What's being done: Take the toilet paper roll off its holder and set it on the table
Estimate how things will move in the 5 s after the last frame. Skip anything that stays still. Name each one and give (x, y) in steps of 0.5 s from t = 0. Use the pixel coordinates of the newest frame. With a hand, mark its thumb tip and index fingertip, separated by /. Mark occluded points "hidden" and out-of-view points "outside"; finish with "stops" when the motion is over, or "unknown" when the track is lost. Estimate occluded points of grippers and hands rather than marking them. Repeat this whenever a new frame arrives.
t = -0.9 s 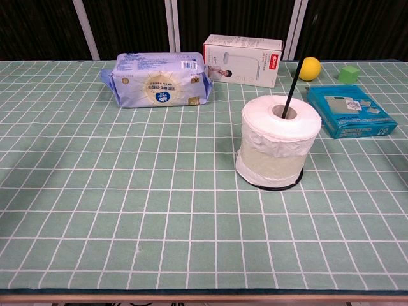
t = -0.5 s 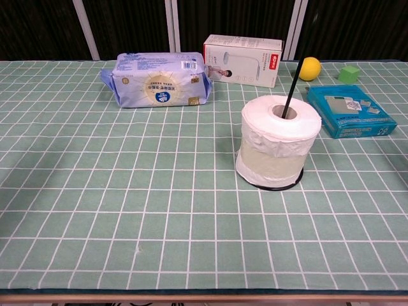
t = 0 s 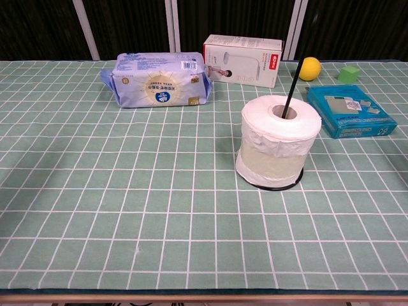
white toilet paper roll: (277, 140) (277, 140) (277, 140) (277, 140) (277, 140) (275, 140) (268, 139) (264, 136) (270, 115) (312, 37) hidden
black wire roll holder: (282, 120) (282, 120) (282, 120) (282, 120) (282, 120) (282, 120) (276, 118) (269, 114) (266, 113) (277, 113) (284, 113)
right robot hand: outside outside (358, 145)/(354, 79) (323, 147)/(323, 84) (300, 153)/(301, 93) (284, 159)/(286, 104) (270, 157)/(279, 107) (264, 148)/(277, 106) (270, 126)/(285, 83) outside outside

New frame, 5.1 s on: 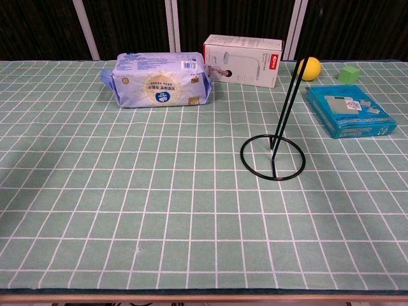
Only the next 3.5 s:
white toilet paper roll: hidden (407, 16) (407, 110) (374, 171) (370, 185) (375, 187) stops
right robot hand: outside outside outside (399, 193)/(407, 139) (388, 208)/(405, 154) outside outside outside

